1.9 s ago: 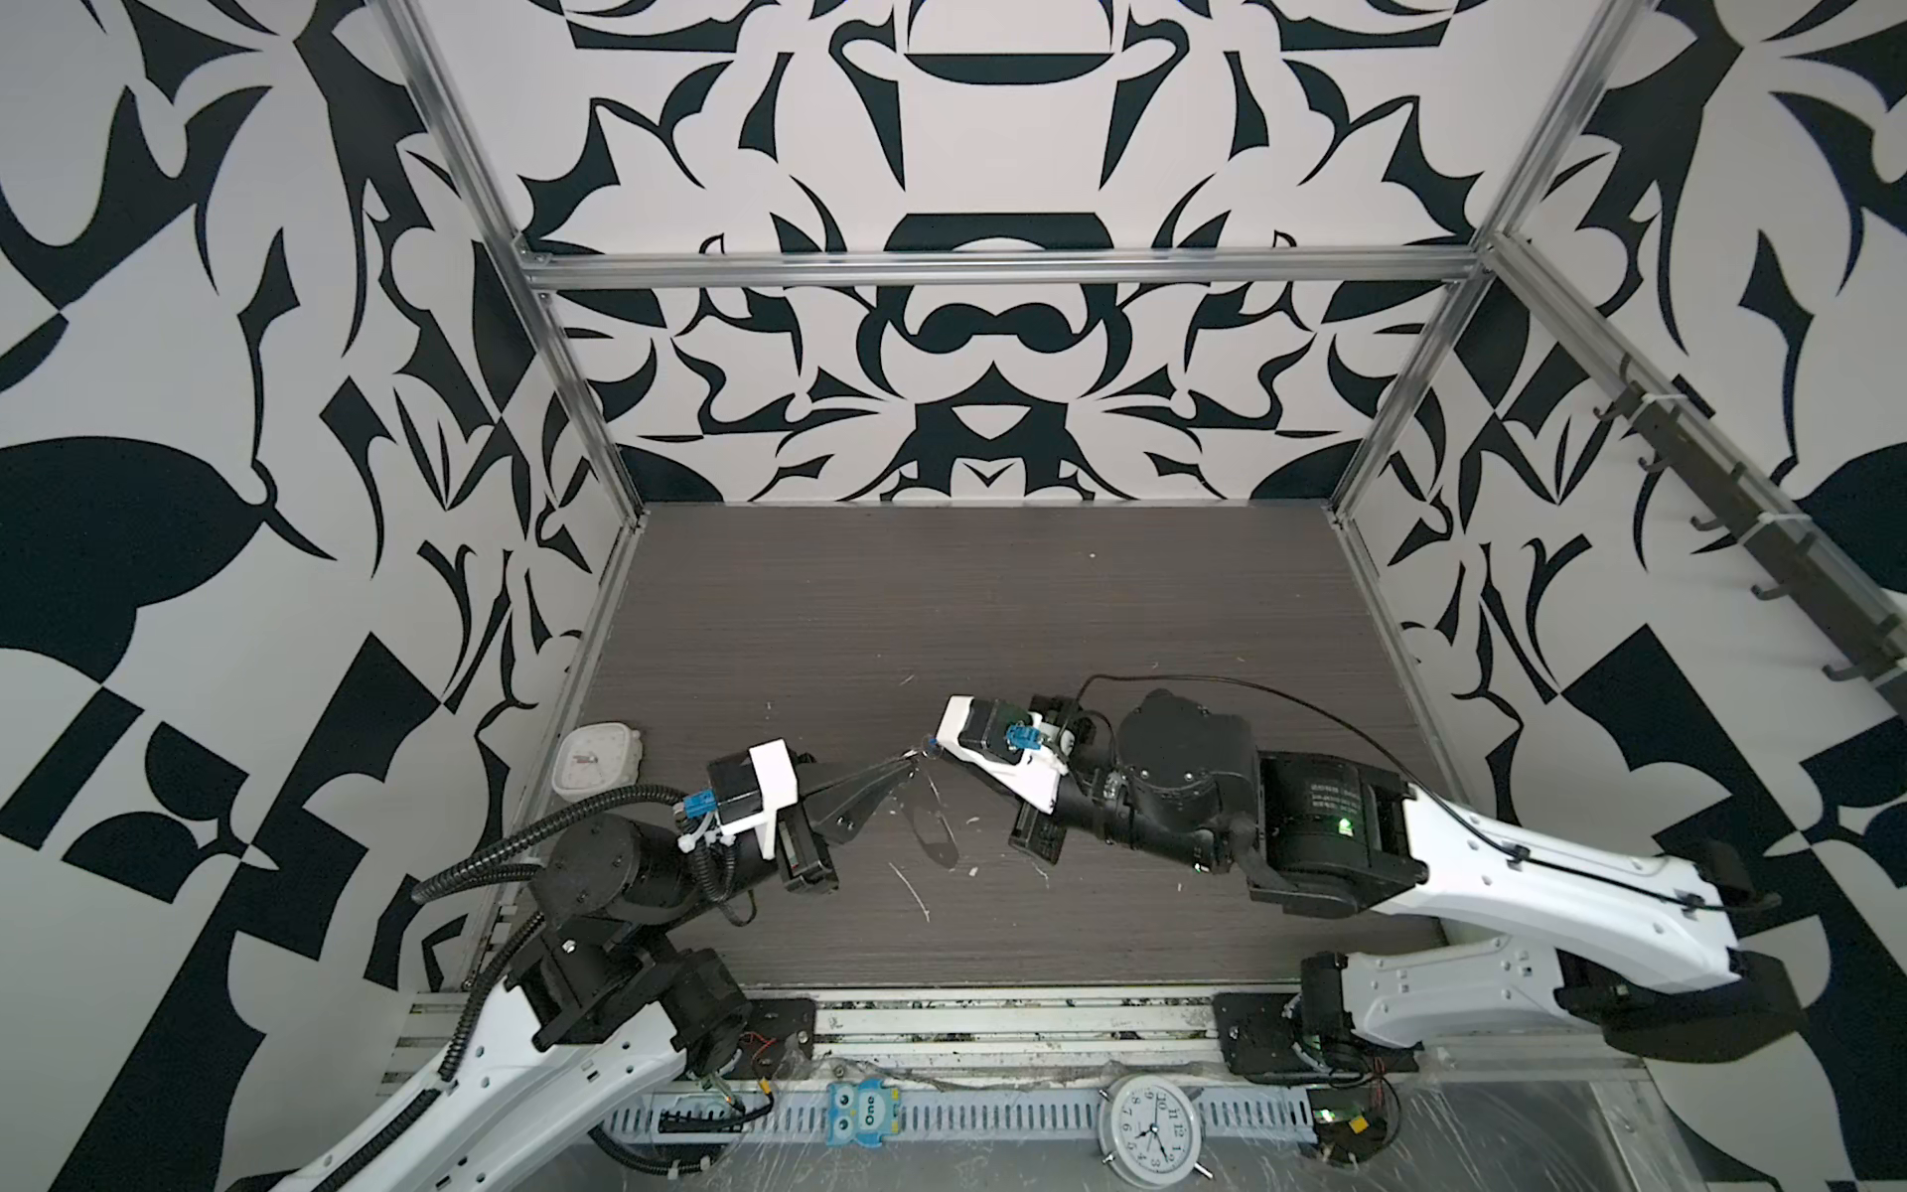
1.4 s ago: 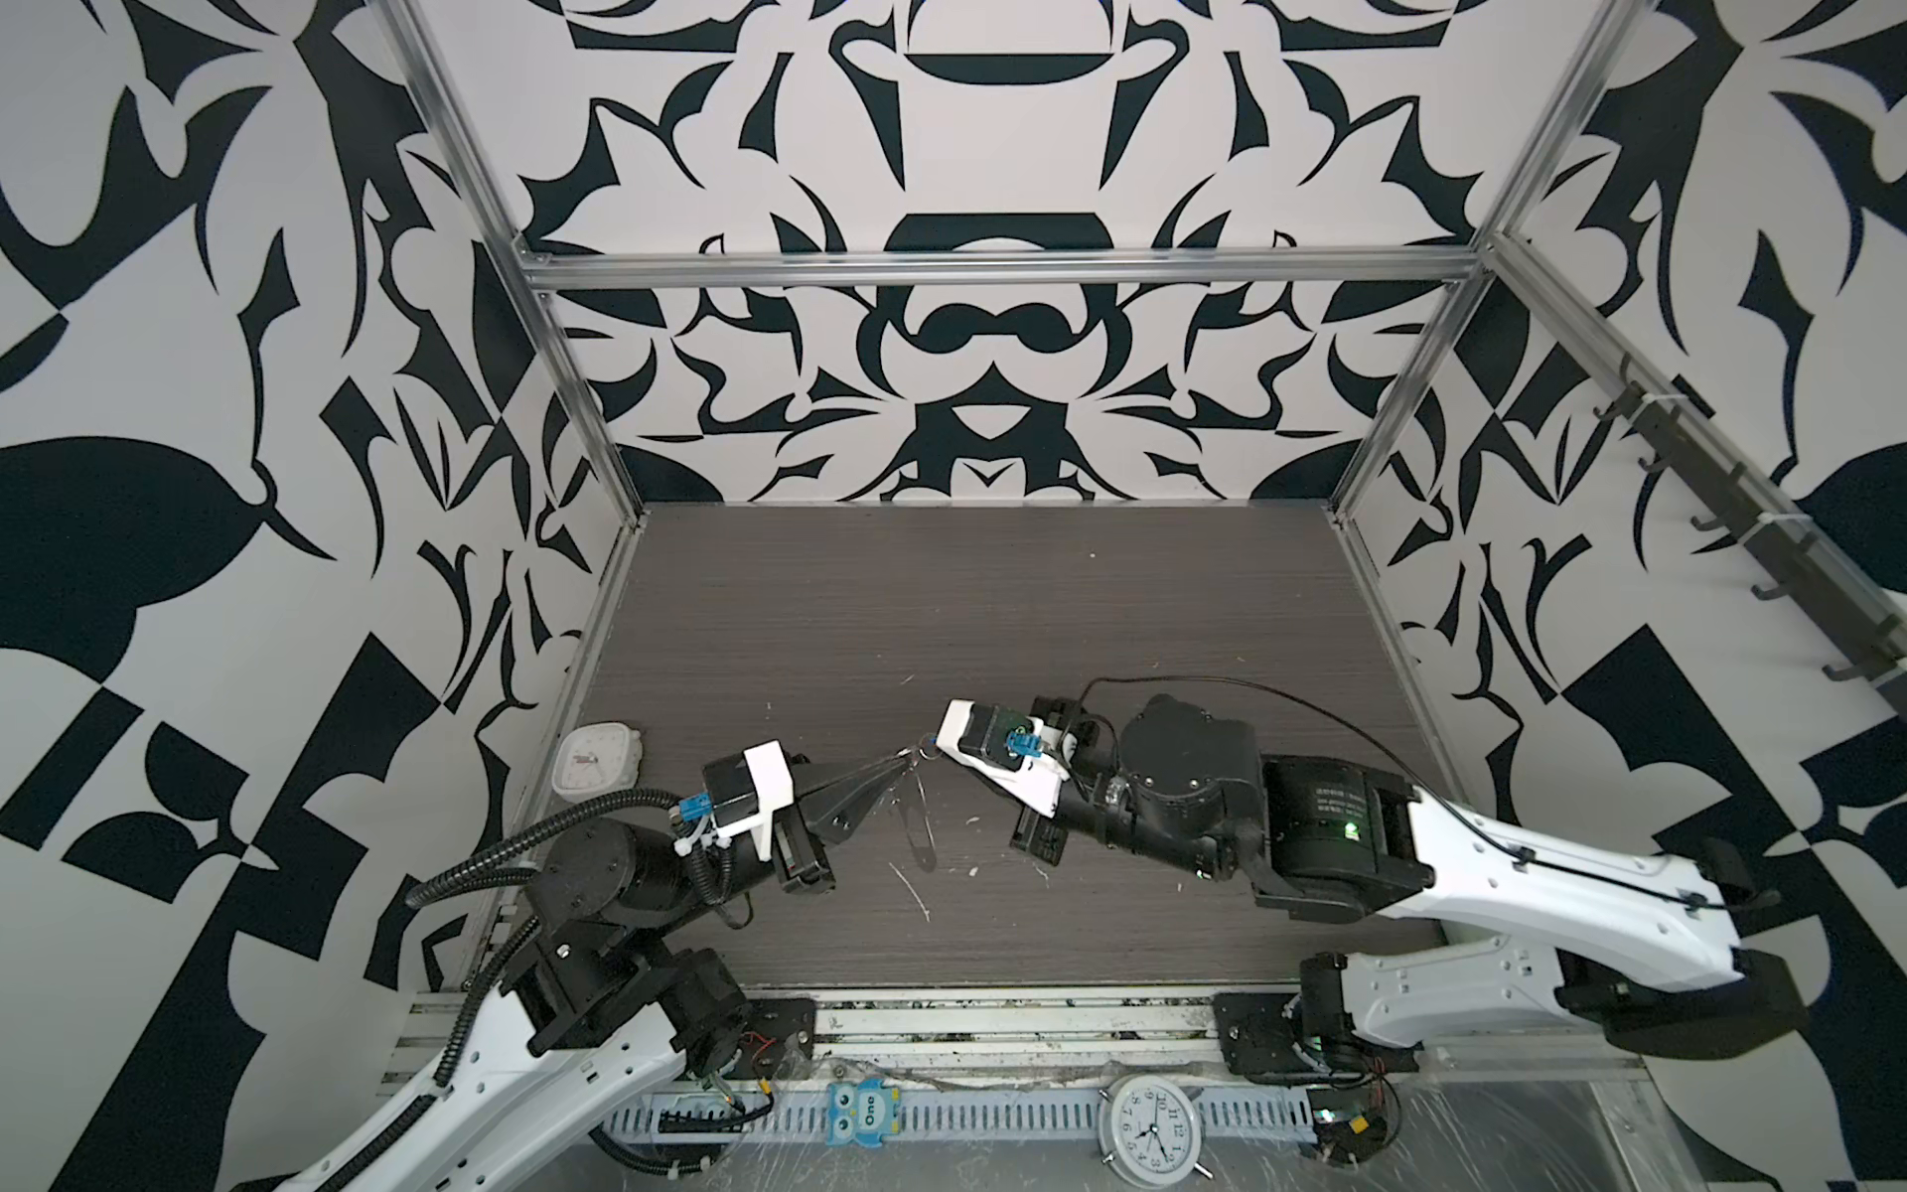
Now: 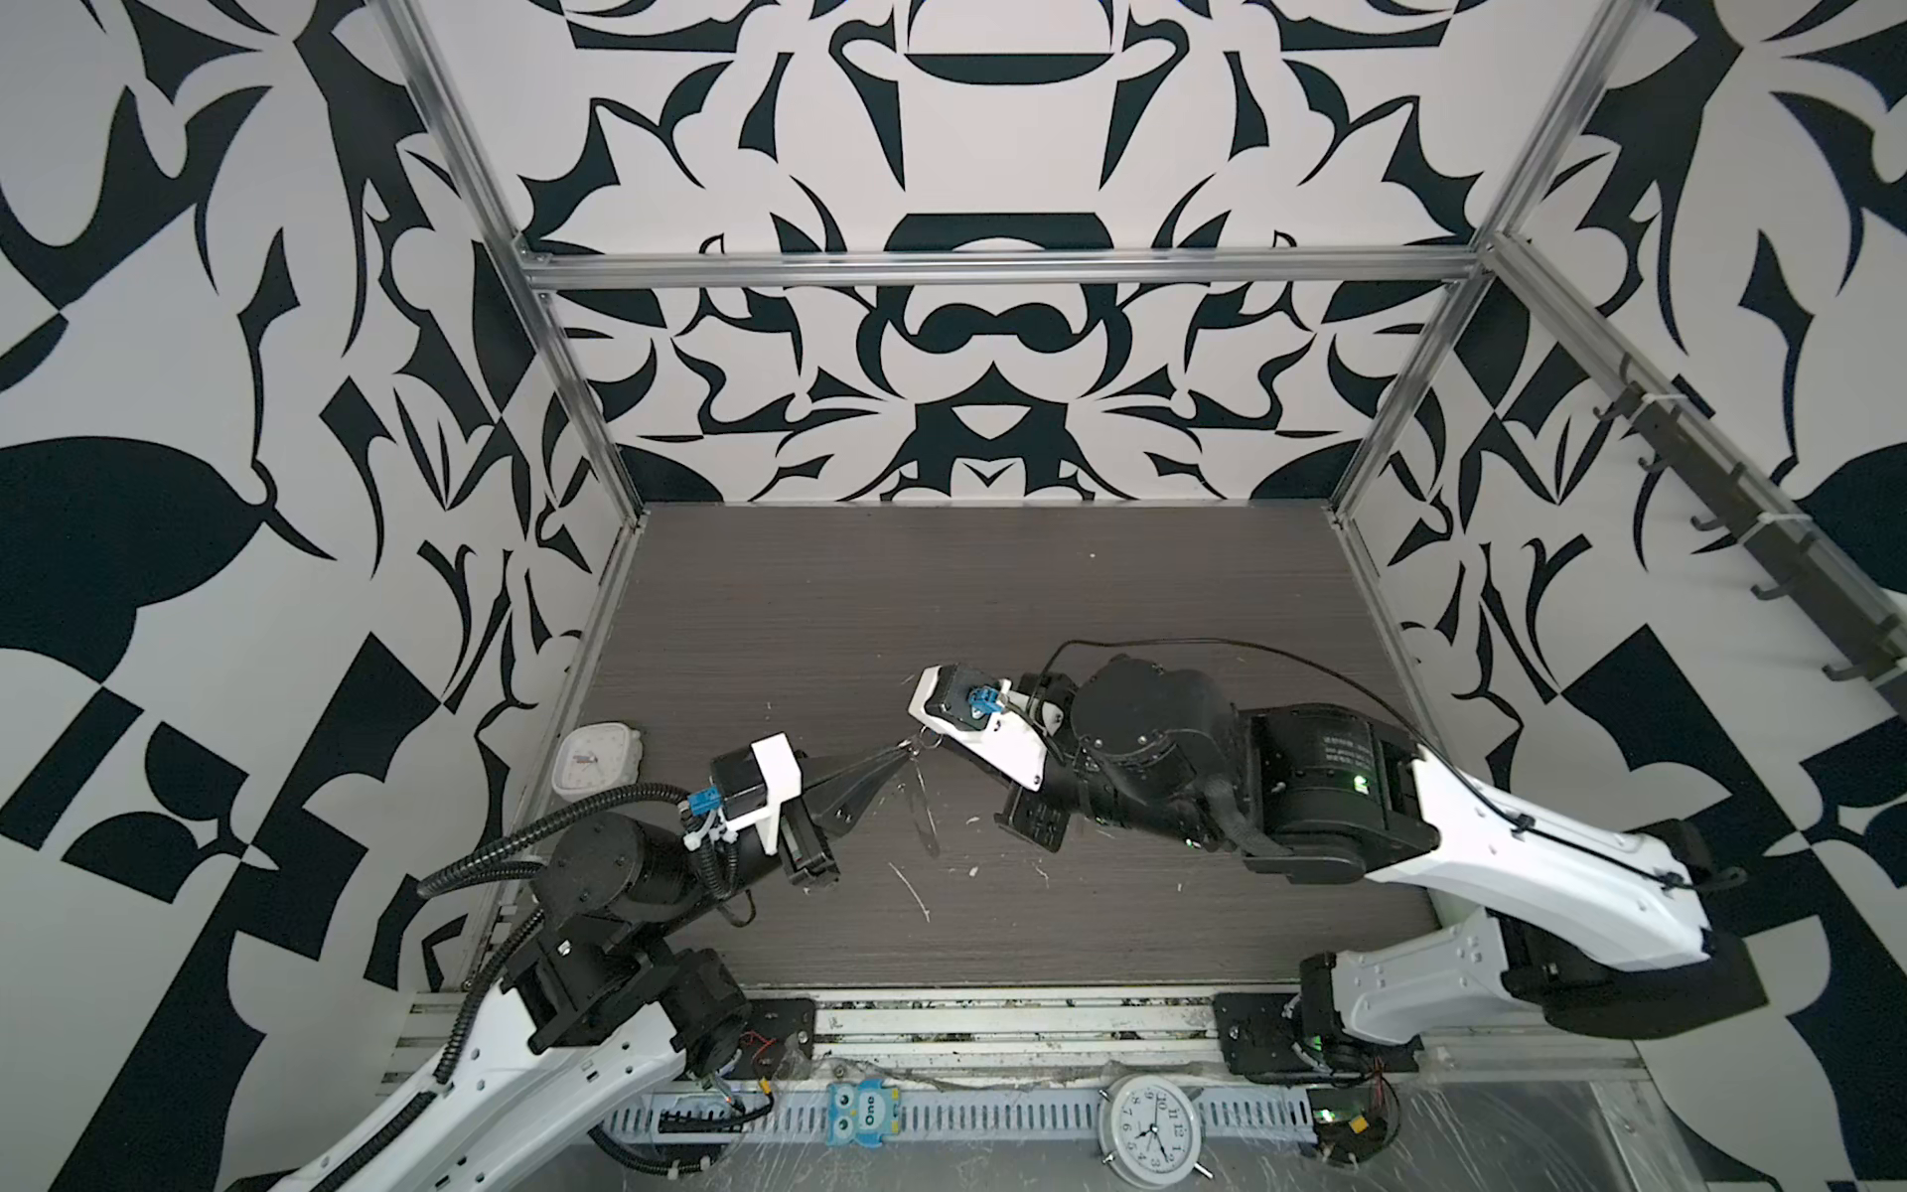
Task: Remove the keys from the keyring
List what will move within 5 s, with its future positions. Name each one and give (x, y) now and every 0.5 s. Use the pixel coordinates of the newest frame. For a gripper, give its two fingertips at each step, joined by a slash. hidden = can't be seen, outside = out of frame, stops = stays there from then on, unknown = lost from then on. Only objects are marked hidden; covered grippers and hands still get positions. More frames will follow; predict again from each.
robot's right gripper: (944, 736)/(946, 733) (938, 718)/(939, 714) (928, 713)/(929, 710) (929, 725)/(930, 722) (926, 739)/(928, 736) (928, 737)/(930, 734) (931, 716)/(932, 713) (918, 720)/(918, 717) stops

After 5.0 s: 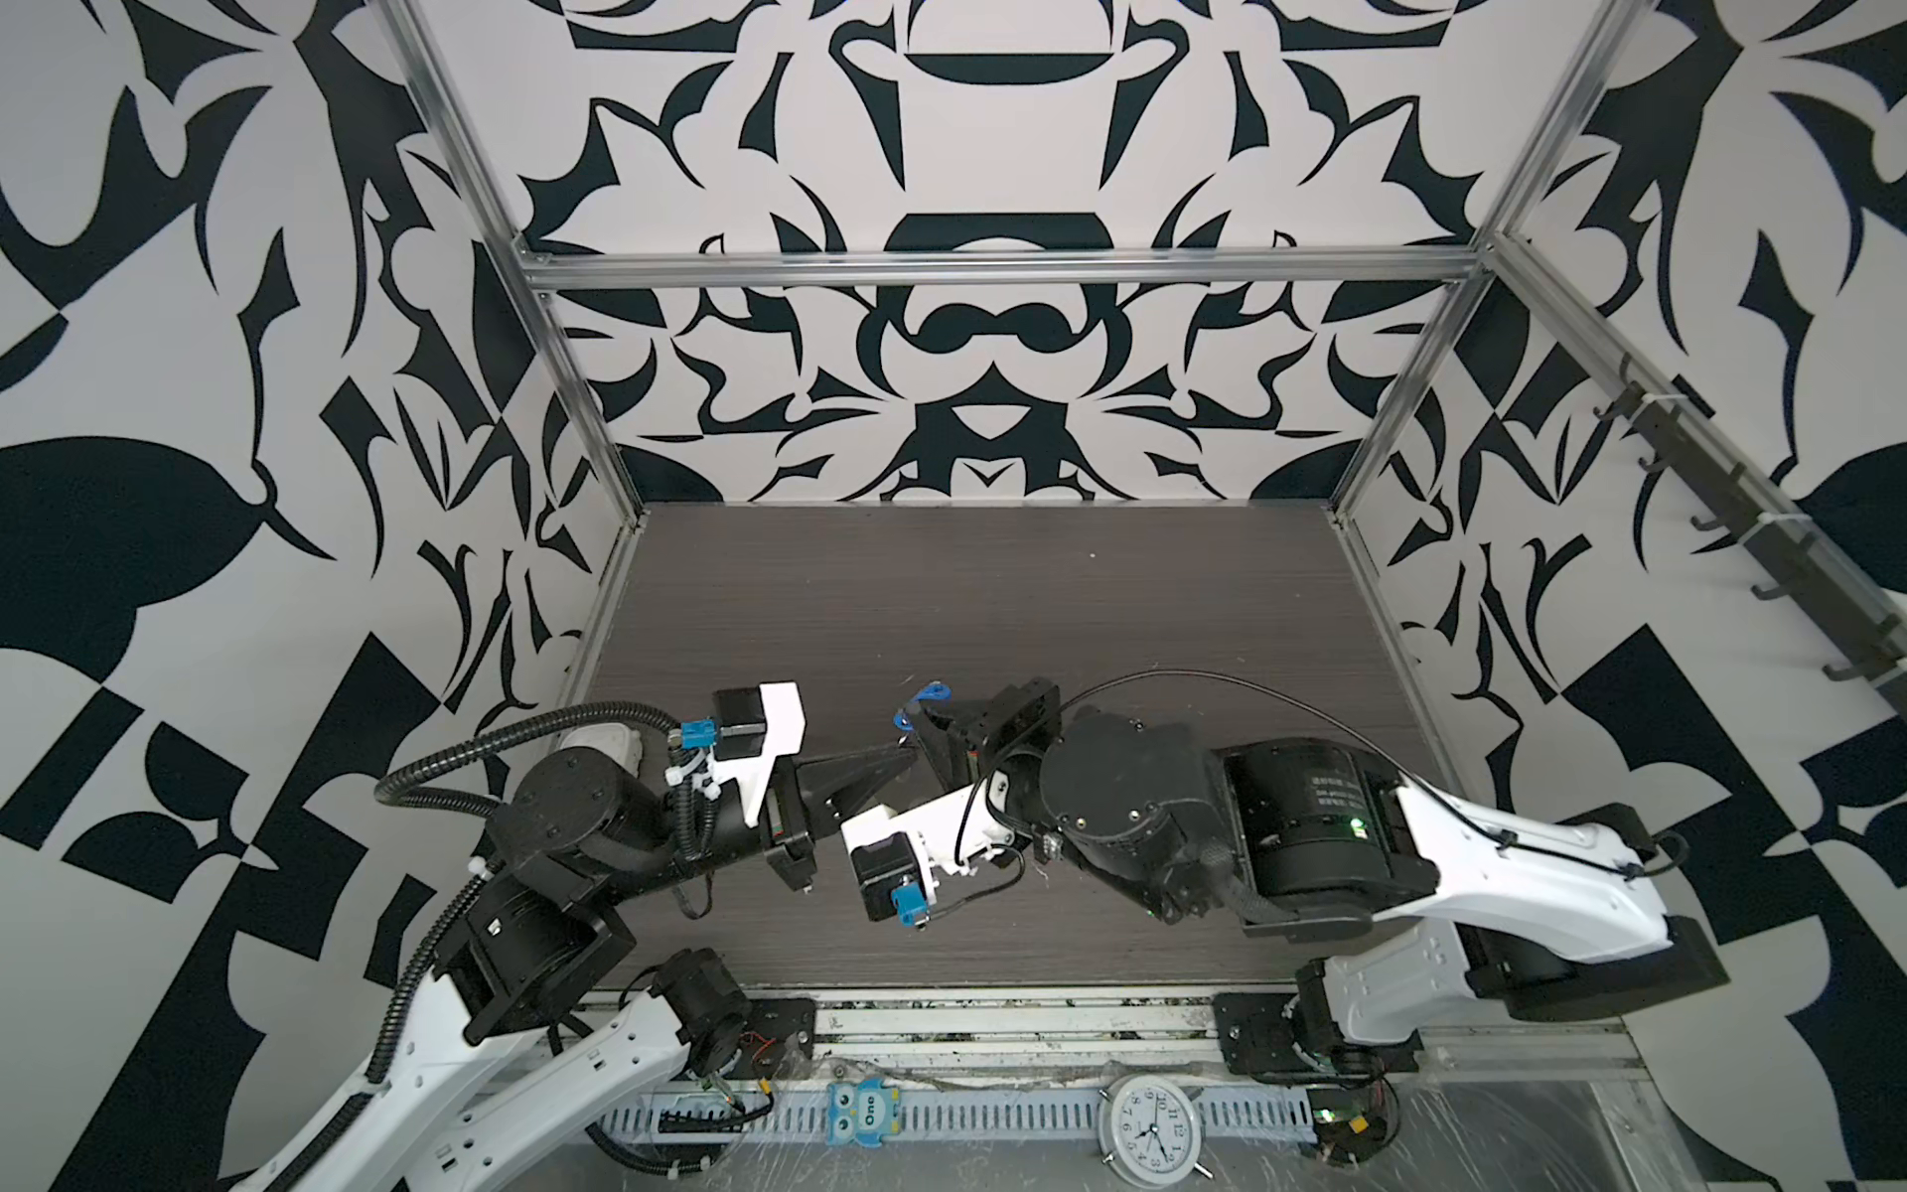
keyring with metal plate: hidden hidden (959, 790) (969, 780) (946, 791) (953, 798) (959, 805) (953, 790) (945, 775) (930, 778) (915, 783)
key with blue tag: (924, 706) (950, 703) hidden hidden hidden hidden (942, 769) (933, 763) (924, 754) (915, 754) (906, 758)
robot's left gripper: (922, 756)/(922, 759) (942, 736)/(942, 738) (964, 723)/(964, 724) (963, 728)/(963, 729) (959, 732)/(959, 733) (958, 732)/(958, 734) (961, 743)/(960, 745) (949, 735)/(949, 736) (937, 728)/(937, 730) (924, 726)/(924, 728) (916, 728)/(917, 730)
robot's right gripper: (906, 723)/(905, 720) (942, 713)/(942, 709) (963, 699)/(964, 696) (949, 705)/(950, 687) (940, 710)/(943, 671) (934, 710)/(939, 657) (875, 695)/(882, 639) (857, 668)/(872, 610) (949, 620)/(980, 570) (993, 680)/(1005, 636) (954, 728)/(954, 698)

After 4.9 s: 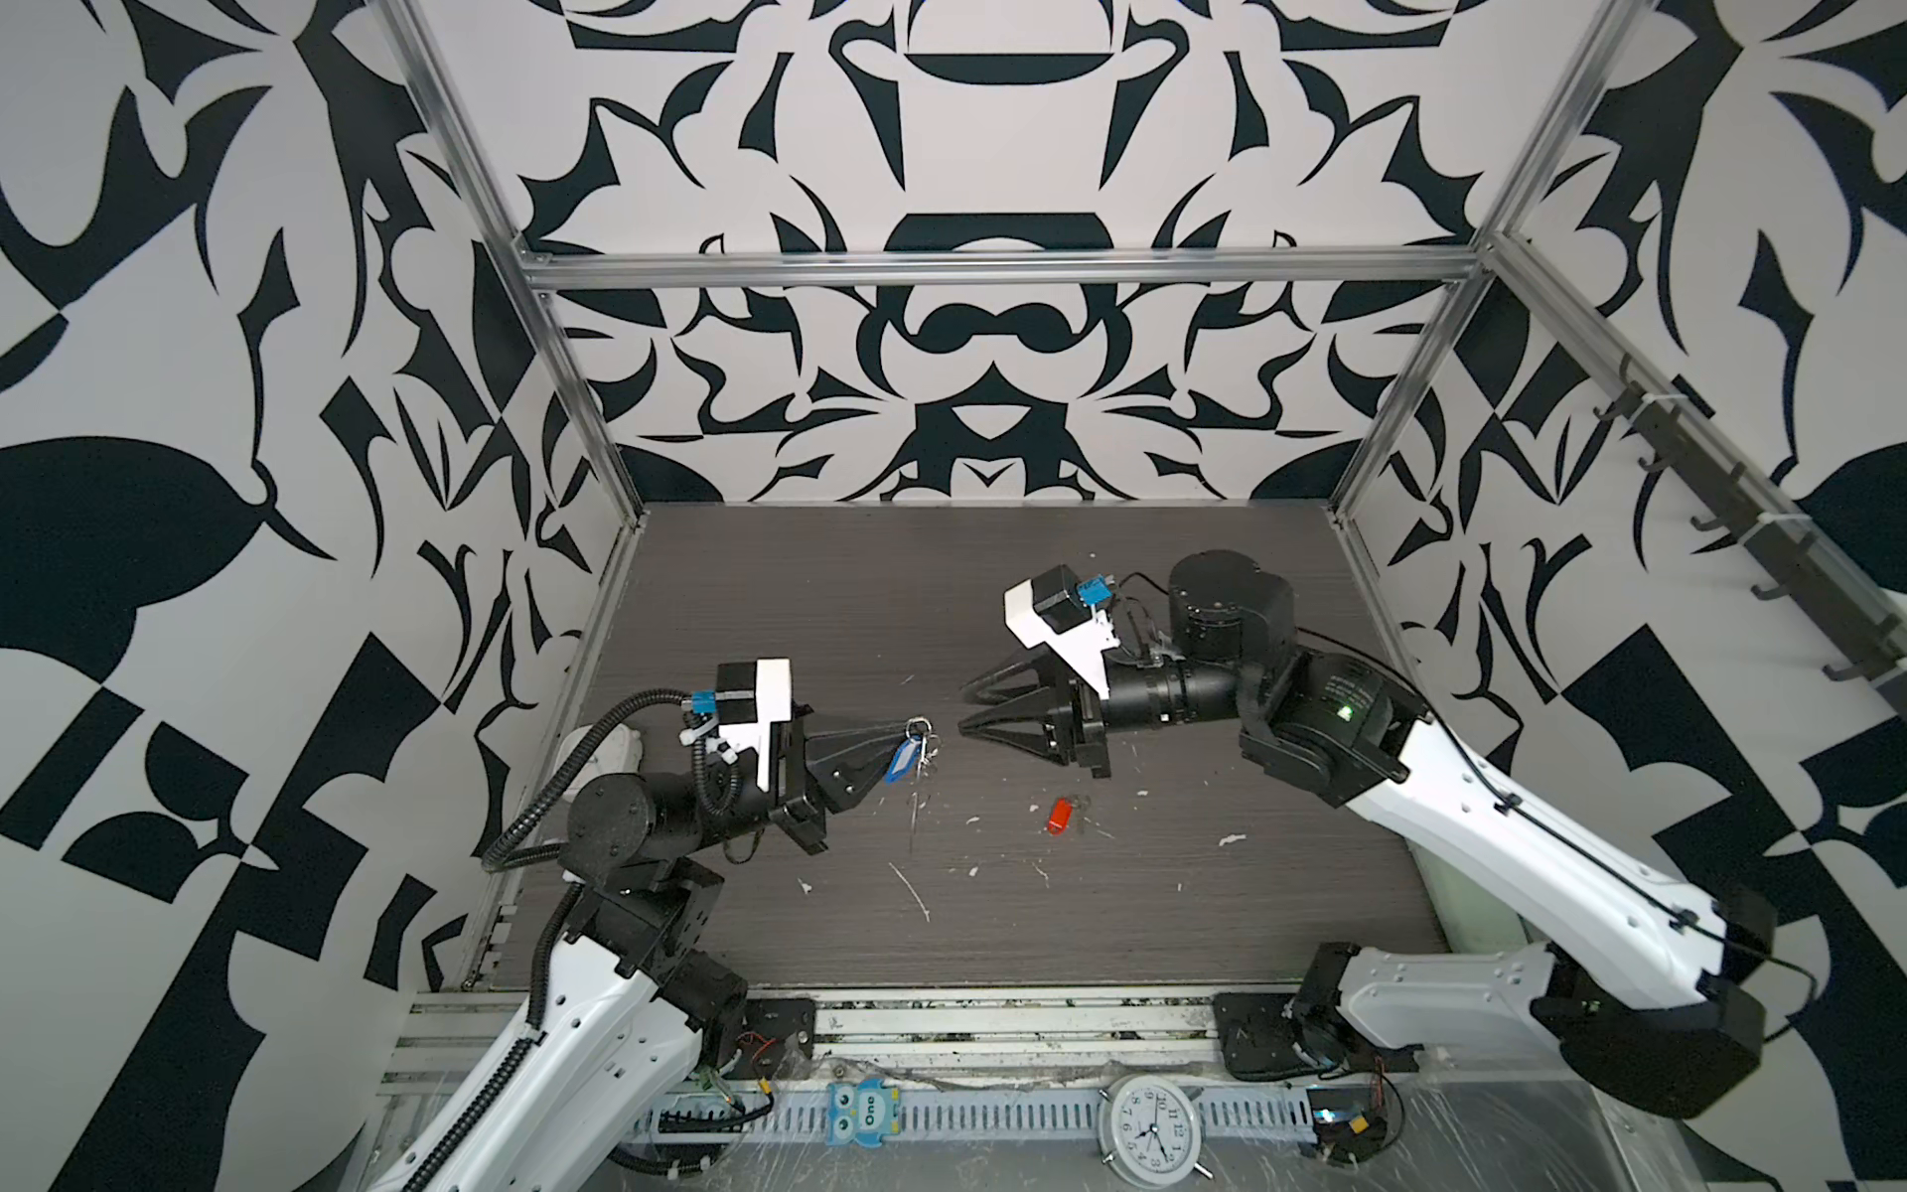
key with blue tag: (903, 757) (918, 760) (906, 757) (893, 746) (877, 737) (866, 731) (876, 740) (891, 754) stops
robot's right gripper: (961, 727)/(962, 696) (938, 736)/(937, 713) (922, 743)/(921, 729) (919, 732)/(919, 720) (900, 723)/(901, 718) (887, 727)/(889, 715) (865, 741)/(868, 718) (900, 723)/(906, 689) (931, 738)/(937, 702) (933, 746)/(935, 715) (916, 754)/(917, 733)

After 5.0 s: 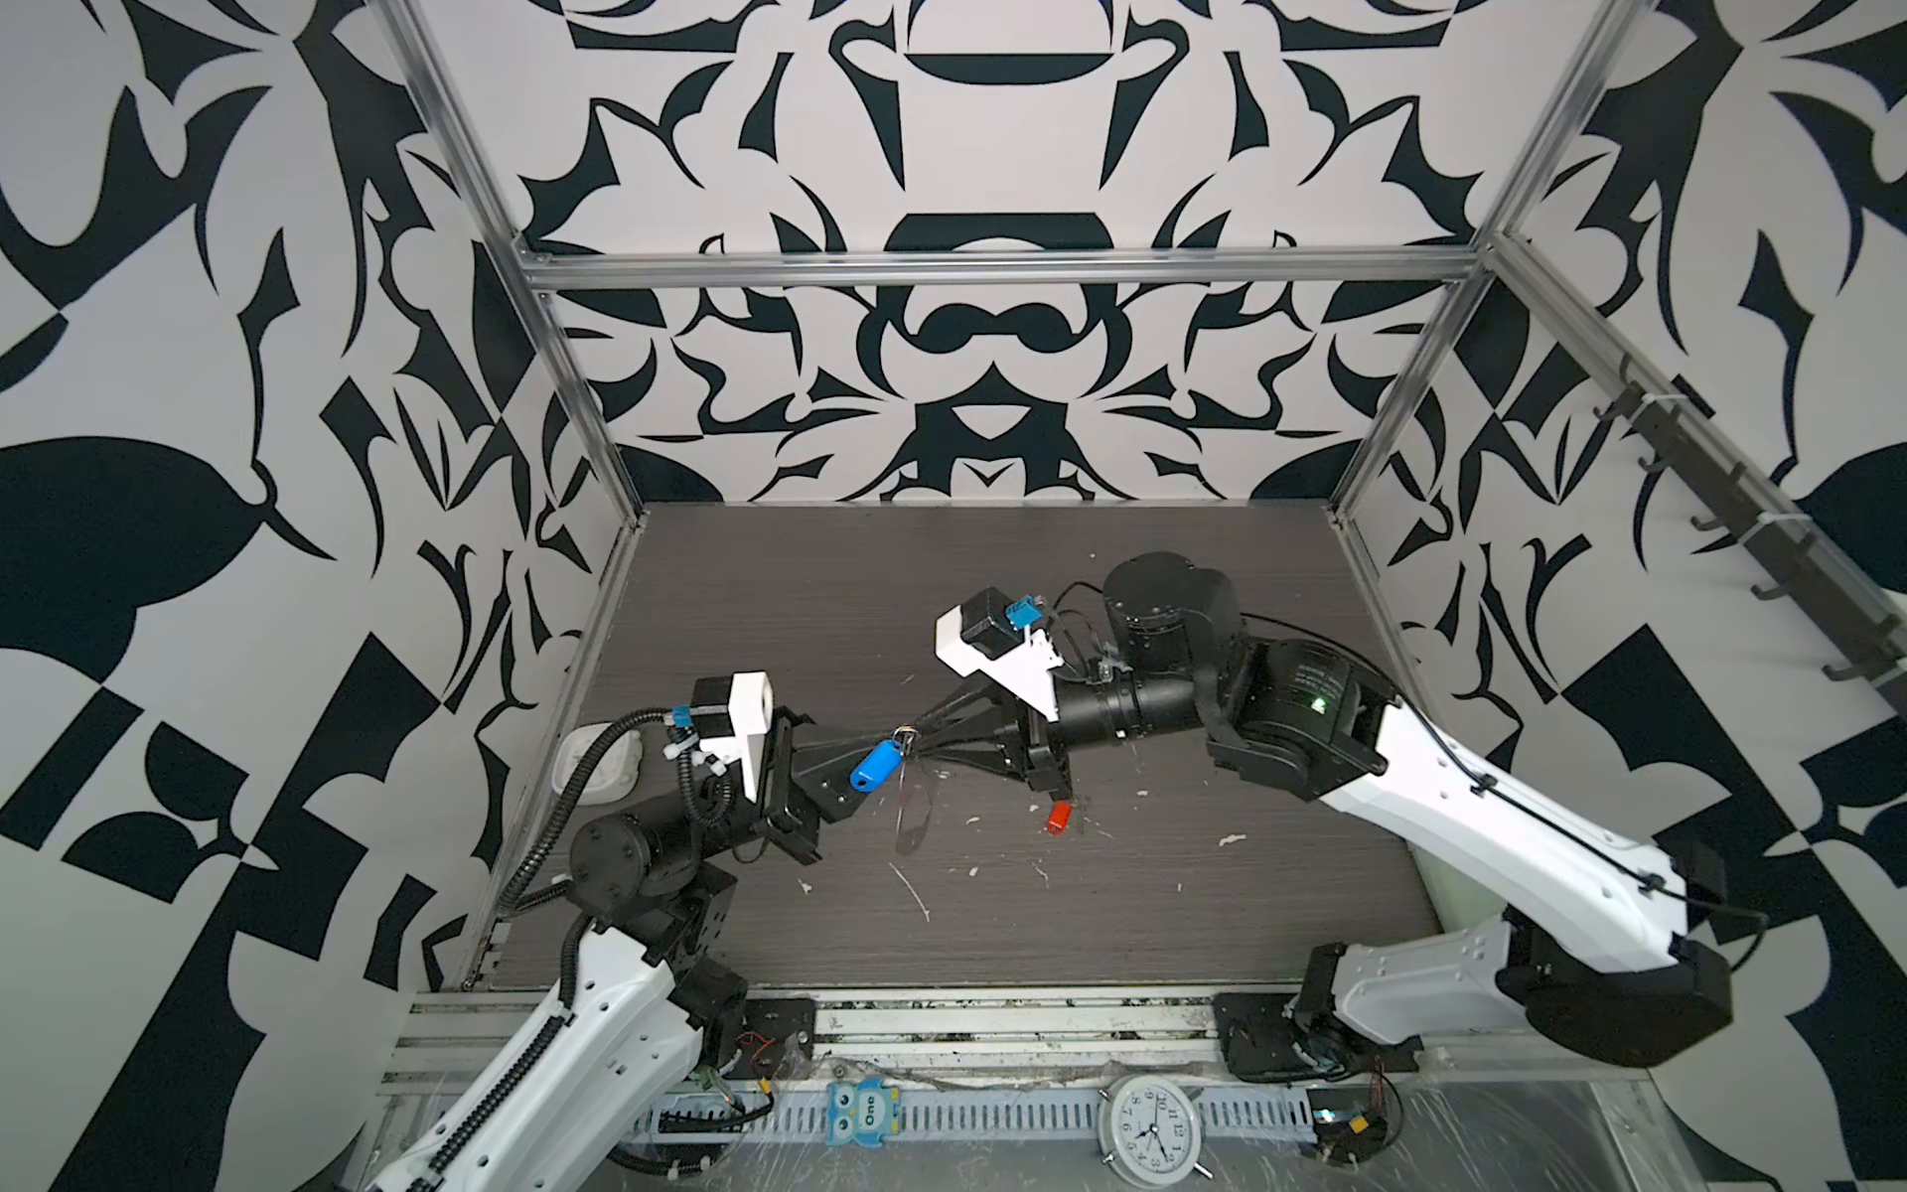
keyring with metal plate: (912, 796) (912, 793) (909, 790) (959, 736) (918, 730) stops
key with blue tag: (879, 763) (876, 766) (882, 766) (950, 706) hidden hidden hidden hidden hidden hidden hidden
robot's left gripper: (906, 739)/(906, 741) (905, 738)/(906, 740) (899, 727)/(900, 737) (851, 687)/(869, 726) (876, 669)/(901, 693) (889, 672)/(910, 691) (897, 667)/(916, 681) (908, 662)/(922, 666) (908, 677)/(922, 679) stops
robot's right gripper: (916, 754)/(917, 733) (915, 746)/(916, 739) (917, 730)/(917, 729) (951, 691)/(951, 690) (936, 692)/(937, 691) stops

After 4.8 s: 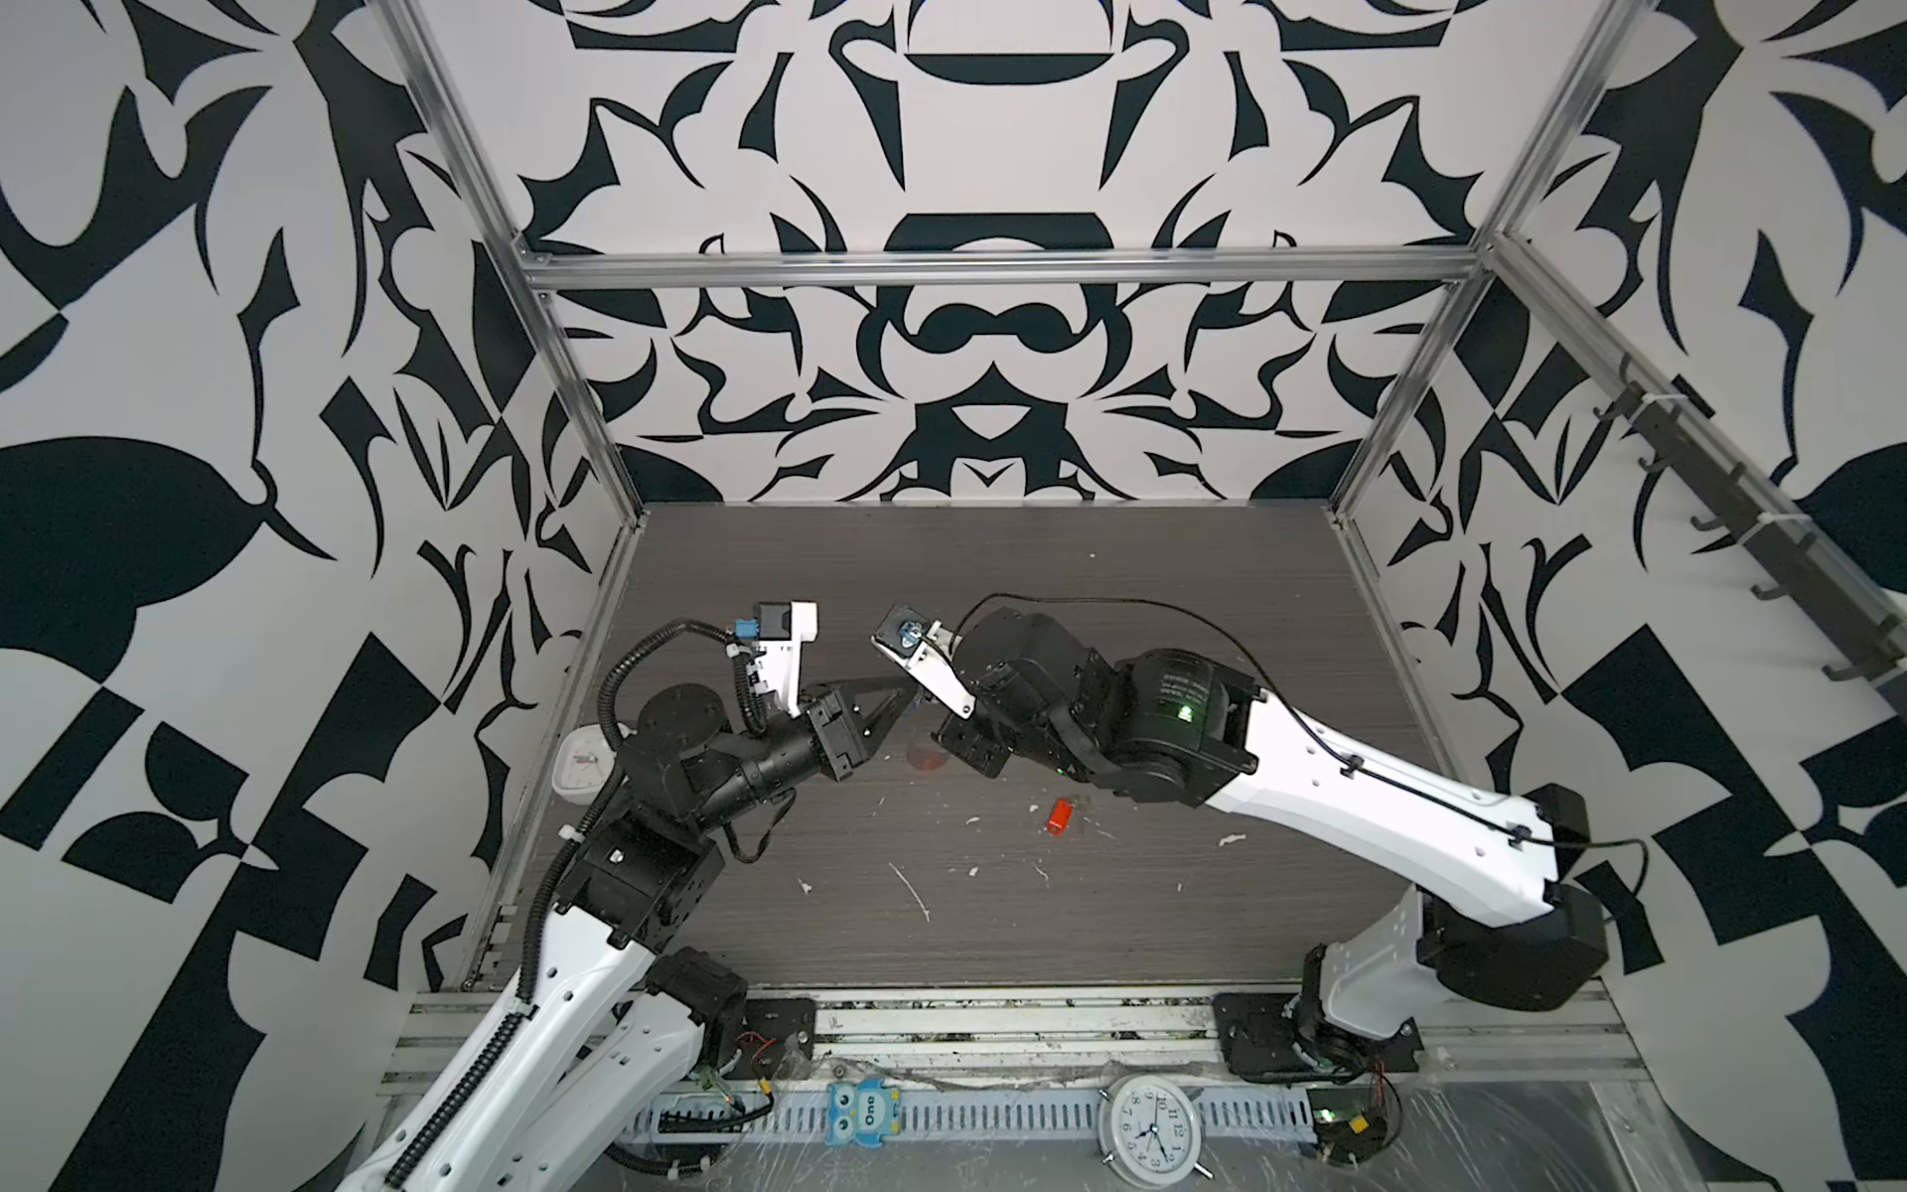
keyring with metal plate: (927, 727) (937, 730) (946, 734) (953, 736) (959, 751) (948, 757) (945, 757) (947, 740) (955, 712) (965, 682) (961, 682)
key with blue tag: hidden hidden (922, 707) (930, 709) (936, 724) (930, 733) (930, 733) (944, 709) (946, 678) (945, 647) (940, 645)
robot's left gripper: (906, 682)/(915, 684) (913, 678)/(915, 678) (915, 685)/(916, 685) (921, 687)/(922, 687) (930, 707)/(931, 708) (910, 701)/(925, 718) (902, 696)/(921, 716) (911, 695)/(928, 716) (908, 718)/(924, 733) (938, 714)/(949, 724) (937, 706)/(946, 720)
robot's right gripper: (935, 682)/(936, 681) (935, 683)/(936, 682) (945, 687)/(945, 686) (956, 692)/(956, 691) (960, 711)/(961, 710) (954, 714)/(955, 713) (951, 715)/(951, 713) (956, 699)/(957, 698) (969, 657)/(970, 656) (966, 646)/(967, 645) (968, 639)/(969, 638)

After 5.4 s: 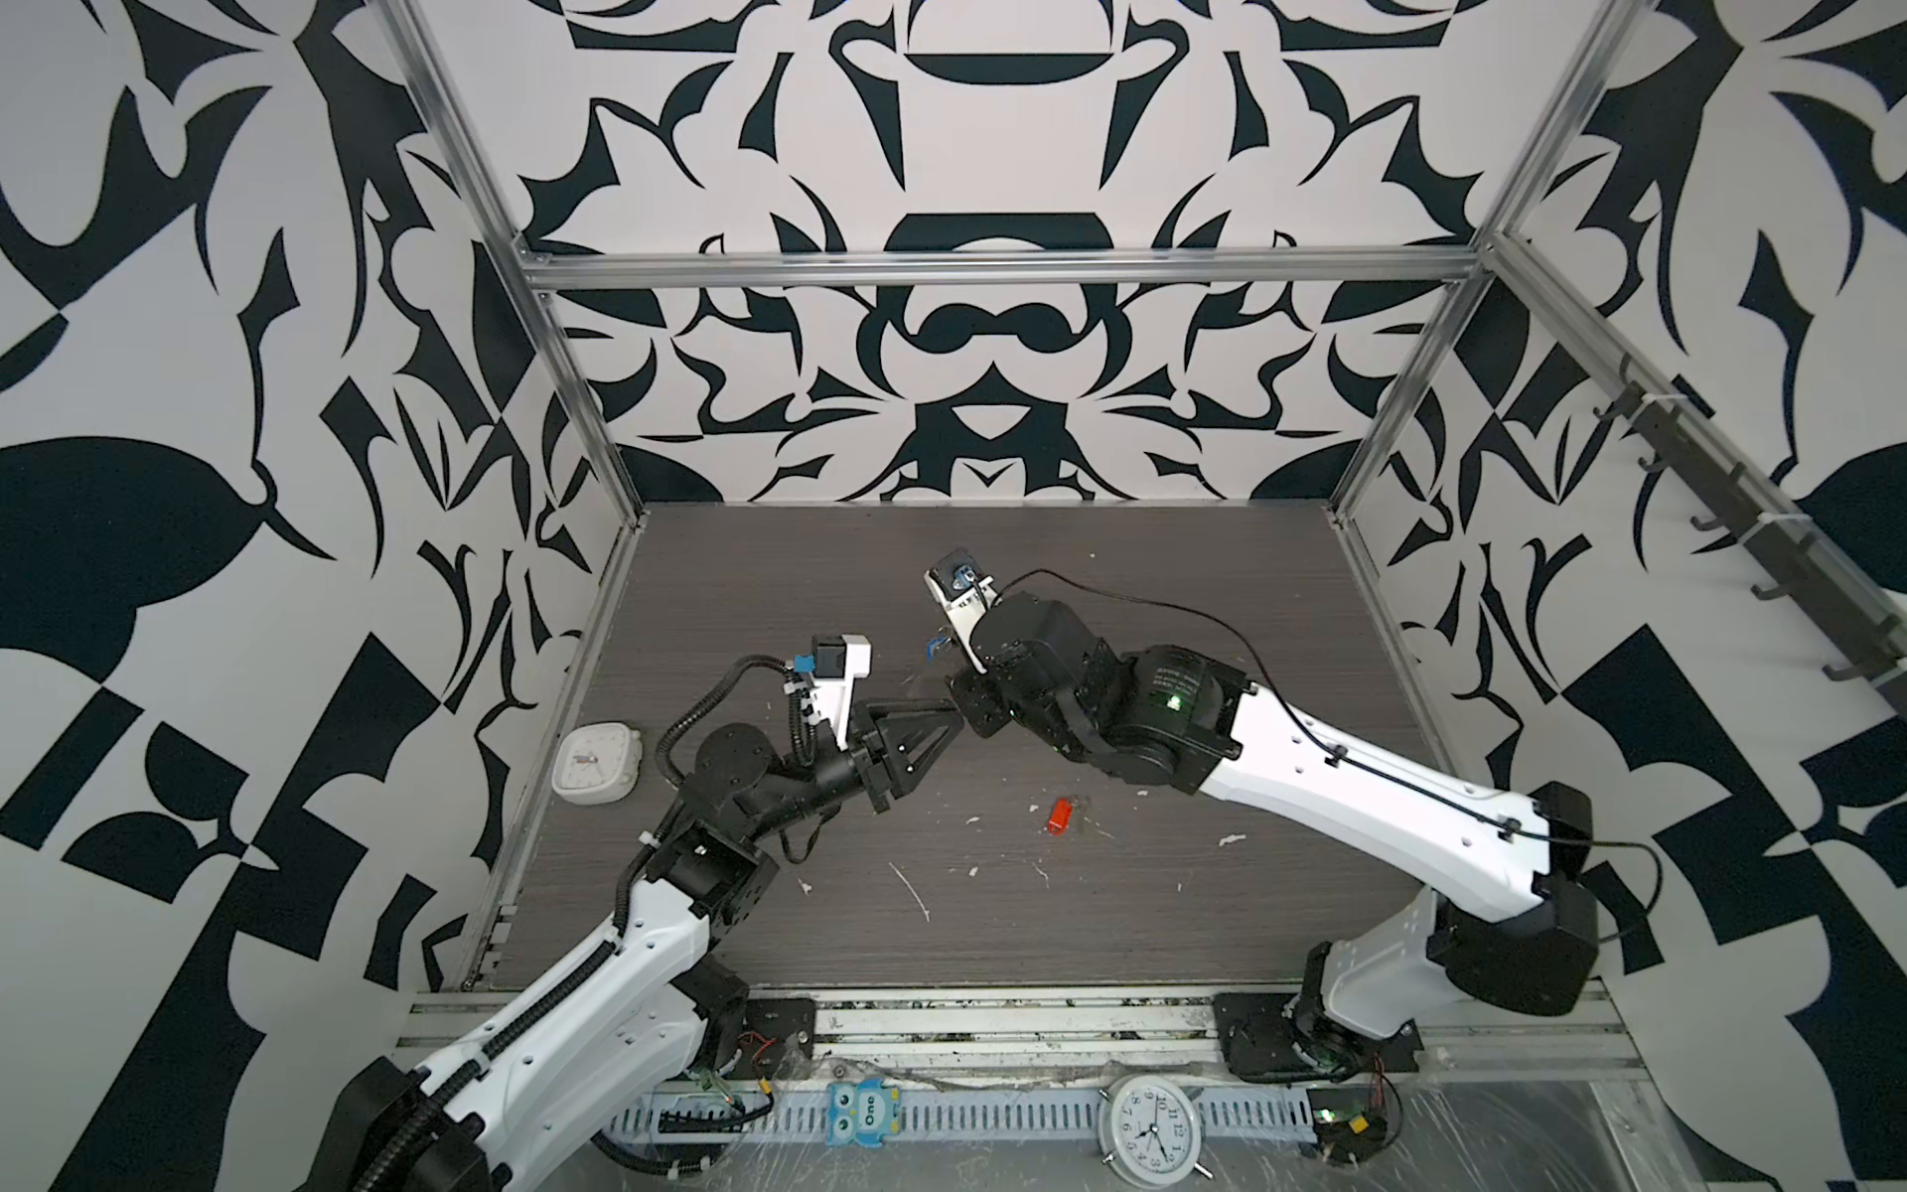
keyring with metal plate: (957, 682) (950, 679) (937, 666) (929, 663) (918, 661) (903, 662) (892, 674) (880, 691) (906, 704) (920, 720) (915, 721)
key with blue tag: (936, 644) (933, 649) (941, 644) (940, 644) (936, 643) (927, 643) (916, 652) (904, 668) (908, 659) stops
robot's left gripper: (948, 704)/(959, 717) (945, 687)/(961, 702) (936, 676)/(954, 690) (932, 673)/(951, 687) (935, 665)/(944, 672) (926, 660)/(938, 669) (908, 671)/(923, 681) (898, 697)/(917, 713) (920, 673)/(932, 682) (905, 671)/(923, 674) (884, 674)/(933, 670)
robot's right gripper: (962, 643)/(963, 642) (956, 648)/(957, 647) (956, 647)/(957, 646) (954, 648)/(955, 647) (953, 649)/(954, 648) (957, 644)/(957, 643) (945, 651)/(946, 650) (933, 673)/(934, 673) (943, 665)/(944, 665) (920, 666)/(921, 665) (925, 664)/(926, 663)

